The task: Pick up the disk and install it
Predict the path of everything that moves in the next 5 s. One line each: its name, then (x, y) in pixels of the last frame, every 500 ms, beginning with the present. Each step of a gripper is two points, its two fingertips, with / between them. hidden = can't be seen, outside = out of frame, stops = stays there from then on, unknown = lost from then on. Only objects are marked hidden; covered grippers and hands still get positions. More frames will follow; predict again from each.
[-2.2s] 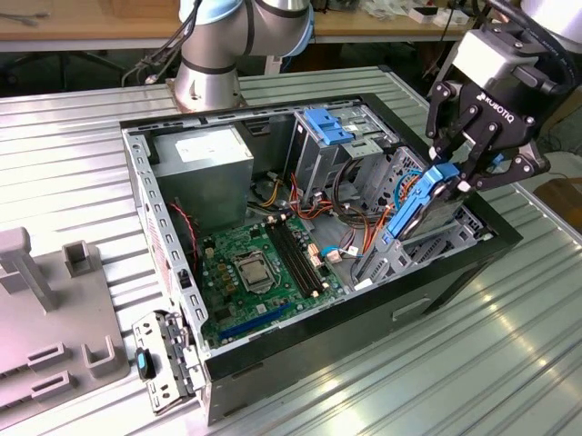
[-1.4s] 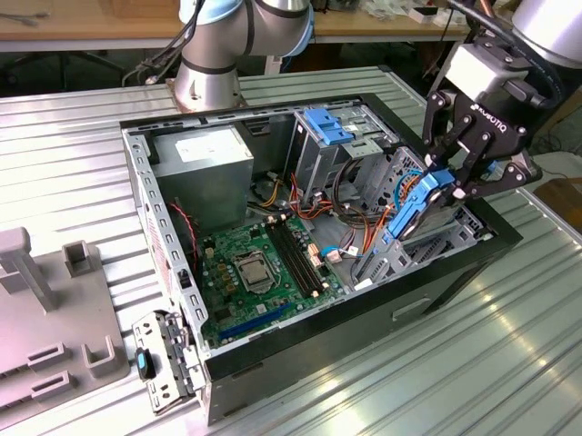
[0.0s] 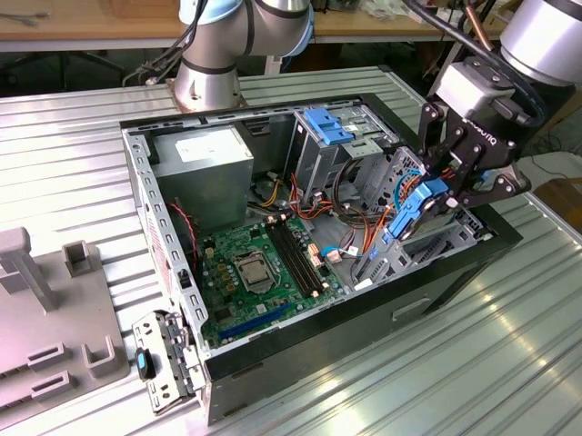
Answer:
hard disk in blue caddy: (429, 213) (426, 216) (425, 218) (423, 221) (421, 224) (419, 226) (417, 228) (416, 230) (414, 232) (405, 242) (404, 244)
gripper: (425, 190)/(439, 206) (423, 193)/(437, 209) (421, 196)/(435, 212) (419, 199)/(432, 216) (417, 202)/(430, 218) (415, 205)/(429, 221) (413, 209)/(426, 225) (413, 209)/(426, 226) (411, 207)/(428, 228) (423, 190)/(441, 211) (434, 190)/(449, 207)

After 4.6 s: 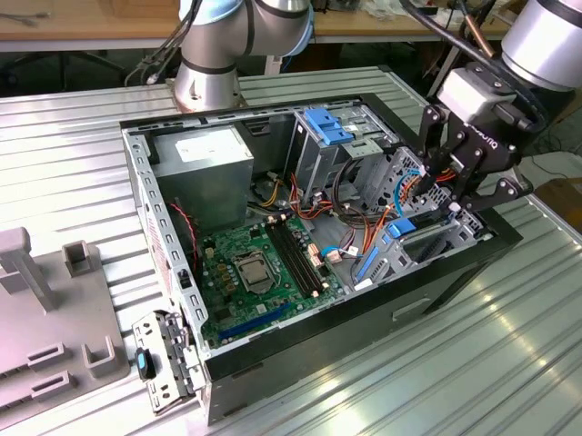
gripper: (424, 190)/(442, 211) (436, 192)/(447, 205) (440, 203)/(441, 204) (438, 209)/(438, 210) (433, 215)/(434, 215) (431, 218)/(432, 218) (429, 221)/(430, 221) (431, 219)/(431, 219) (434, 215)/(434, 215) stops

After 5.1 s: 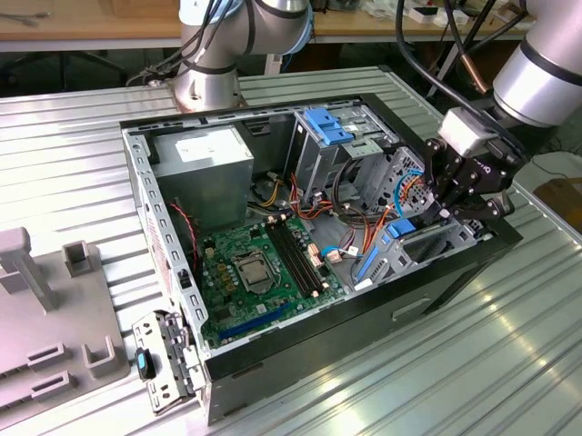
gripper: (434, 215)/(434, 215) (436, 212)/(436, 212) (442, 203)/(443, 203) (442, 203)/(442, 203) (444, 202)/(444, 203) (454, 199)/(454, 199) (460, 196)/(461, 197) (463, 195)/(464, 195) (464, 192)/(464, 193) (463, 191)/(464, 191) (462, 188)/(462, 188)

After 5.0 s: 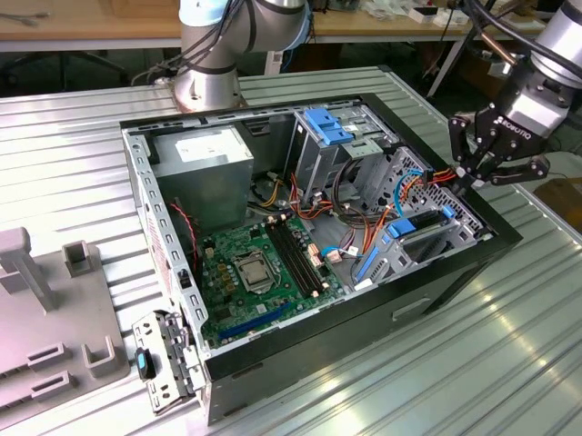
gripper: (462, 188)/(462, 188) (457, 182)/(457, 183) (451, 177)/(462, 184) (450, 177)/(463, 184) (450, 177)/(463, 184) (450, 177)/(464, 184) (450, 177)/(463, 183) (450, 176)/(463, 182) (450, 175)/(464, 181) (451, 172)/(465, 177) (451, 168)/(465, 174)

